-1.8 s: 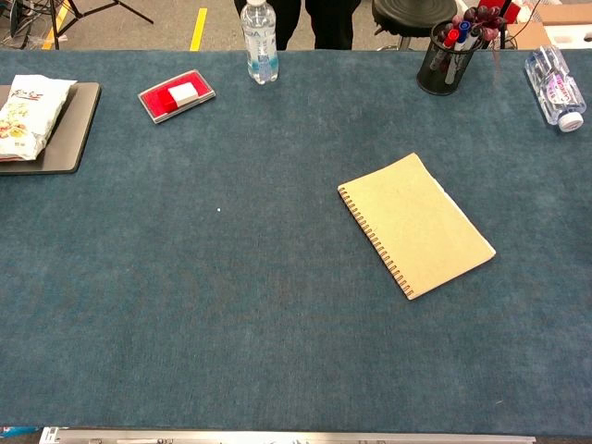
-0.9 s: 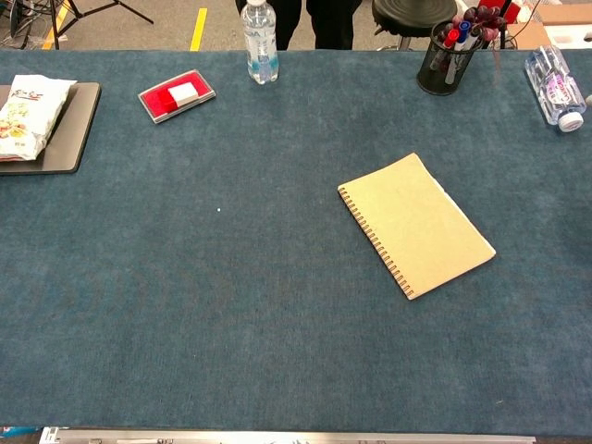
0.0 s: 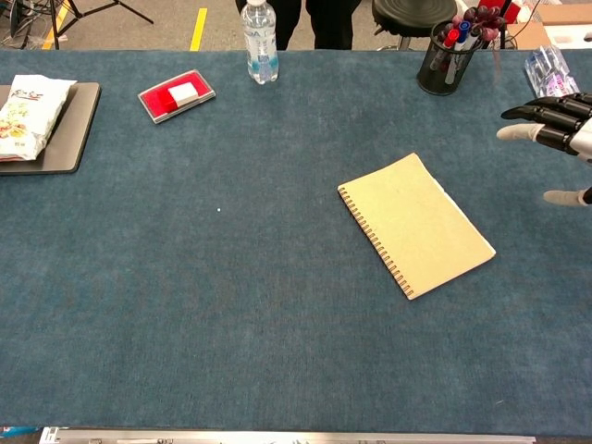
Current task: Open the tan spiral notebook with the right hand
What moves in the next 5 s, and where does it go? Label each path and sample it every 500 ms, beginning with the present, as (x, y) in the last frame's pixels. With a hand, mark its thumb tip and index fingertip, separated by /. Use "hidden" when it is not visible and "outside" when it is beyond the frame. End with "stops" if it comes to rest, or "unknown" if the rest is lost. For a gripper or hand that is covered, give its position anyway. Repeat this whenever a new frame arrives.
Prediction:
tan spiral notebook: (415, 224) (415, 224) (415, 224) (415, 224) (415, 224) (415, 224) (415, 224) (411, 225) (405, 224) (398, 222) (390, 220)
five-fingered robot hand: (543, 196)/(497, 135) (523, 211)/(475, 154) (503, 211)/(458, 163) (488, 217)/(442, 175) (478, 228)/(431, 189) (481, 228)/(433, 189) (481, 230)/(433, 191) (475, 235)/(427, 197) (467, 235)/(420, 194) (459, 233)/(414, 191) (450, 233)/(406, 189)

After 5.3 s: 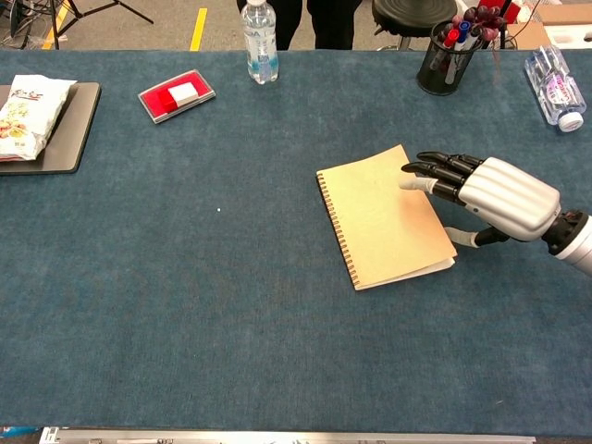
tan spiral notebook: (385, 218) (386, 217) (386, 218) (388, 219) (404, 220) (438, 223) (451, 228) (440, 239) (440, 239) (440, 238) (432, 236)
five-fingered robot hand: (441, 231)/(399, 185) (441, 229)/(413, 207) (439, 227)/(428, 218) (440, 223)/(433, 219) (460, 219)/(452, 217) (495, 220)/(488, 219) (496, 222)/(489, 221) (447, 230)/(443, 230) (418, 230)/(413, 231) (388, 233)/(382, 234) (370, 235)/(364, 236)

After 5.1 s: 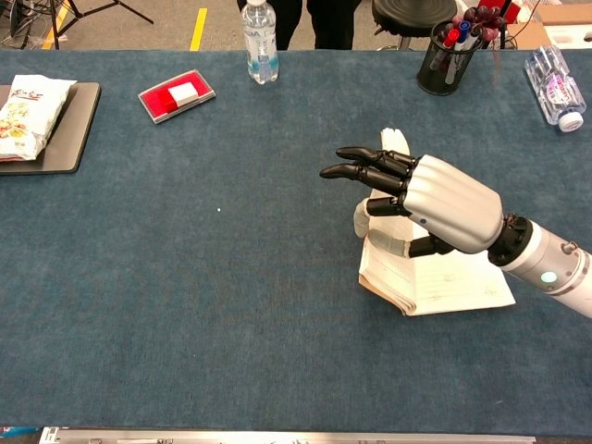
tan spiral notebook: (430, 236) (407, 233) (405, 234) (401, 236) (397, 239) stops
five-fingered robot hand: (367, 235)/(361, 236) (369, 247)/(324, 178) (365, 246)/(320, 163) (348, 245)/(304, 157) (323, 252)/(276, 163) (307, 261)/(255, 176) (300, 275)/(242, 196) (298, 275)/(238, 196) (299, 264)/(239, 178) (325, 231)/(260, 139) (373, 212)/(312, 115)

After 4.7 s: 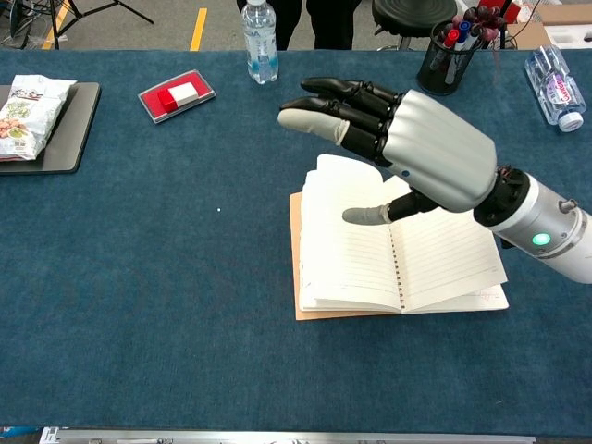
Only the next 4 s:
five-fingered robot hand: (342, 216)/(278, 117) (393, 210)/(335, 113) (397, 232)/(333, 154) (372, 251)/(311, 179) (360, 258)/(302, 193) (360, 258)/(307, 200) (373, 239)/(318, 164) (449, 189)/(396, 97) (583, 187)/(549, 75)

